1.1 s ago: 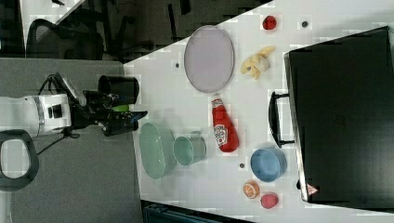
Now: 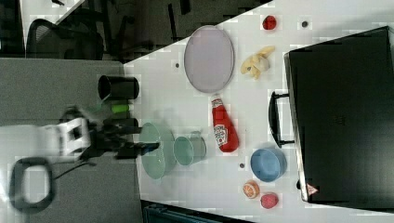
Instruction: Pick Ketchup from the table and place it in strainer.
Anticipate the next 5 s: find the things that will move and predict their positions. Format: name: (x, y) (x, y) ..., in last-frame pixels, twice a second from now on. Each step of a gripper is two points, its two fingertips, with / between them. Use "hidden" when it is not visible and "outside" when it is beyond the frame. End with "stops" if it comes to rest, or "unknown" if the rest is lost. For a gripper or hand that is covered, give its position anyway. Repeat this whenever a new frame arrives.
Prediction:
red ketchup bottle: (224, 127) (224, 127) (224, 127) (224, 127) (224, 126) (225, 124) (202, 119) (171, 124) (155, 135) (139, 145) (146, 150)
black robot gripper: (159, 145)/(142, 129) (181, 138)/(168, 130) (203, 133)/(193, 132) (225, 137)/(215, 135) (236, 138)/(226, 136) (235, 138)/(225, 136) (212, 134)/(204, 133) (182, 140)/(174, 139) (164, 150)/(157, 149) (147, 160)/(141, 159) (148, 161)/(142, 160)

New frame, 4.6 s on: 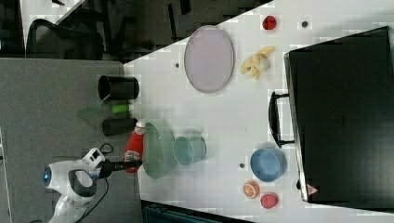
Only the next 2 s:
red ketchup bottle: (135, 148) (151, 151) (158, 152) stops
black robot gripper: (142, 163)/(136, 162) (150, 160)/(144, 159) (147, 148)/(137, 145) (141, 138)/(123, 128) (147, 150)/(119, 124)

